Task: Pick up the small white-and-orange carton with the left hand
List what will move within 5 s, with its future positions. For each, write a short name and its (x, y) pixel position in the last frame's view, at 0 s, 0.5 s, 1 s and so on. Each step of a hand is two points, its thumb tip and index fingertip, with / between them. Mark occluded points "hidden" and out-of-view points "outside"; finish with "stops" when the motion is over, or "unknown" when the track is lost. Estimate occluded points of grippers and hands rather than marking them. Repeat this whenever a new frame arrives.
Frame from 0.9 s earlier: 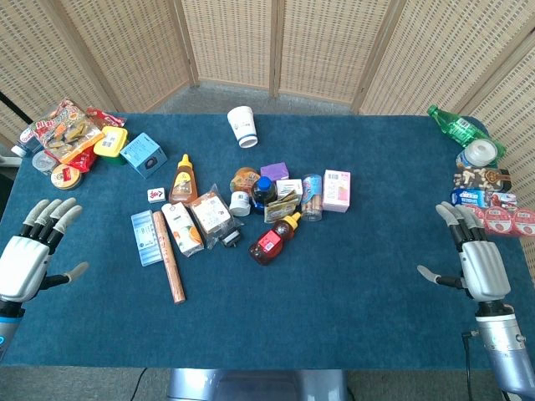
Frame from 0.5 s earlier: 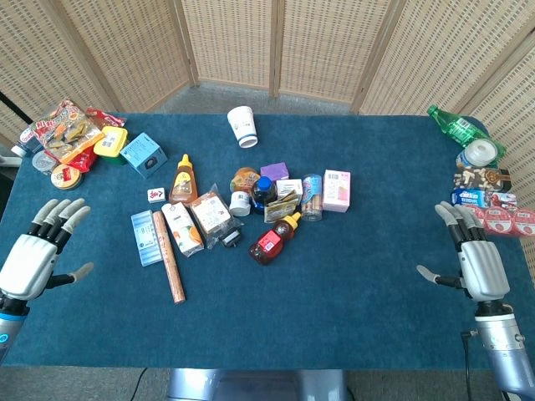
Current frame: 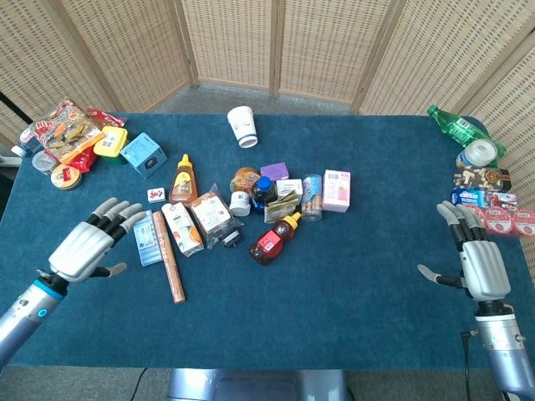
small white-and-orange carton: (182, 229) (182, 229) (182, 229) (182, 229) (183, 229) (184, 229) (186, 228) (181, 230) (177, 228) (173, 212) (171, 199)
left robot hand: (126, 265)/(145, 214) (138, 269)/(168, 228) (153, 266)/(187, 228) (159, 266)/(191, 231) (166, 265)/(198, 231) (170, 259)/(200, 227) (177, 253)/(205, 225) (176, 250)/(202, 226) (171, 245)/(197, 222) (164, 232)/(191, 203) (162, 220)/(192, 187)

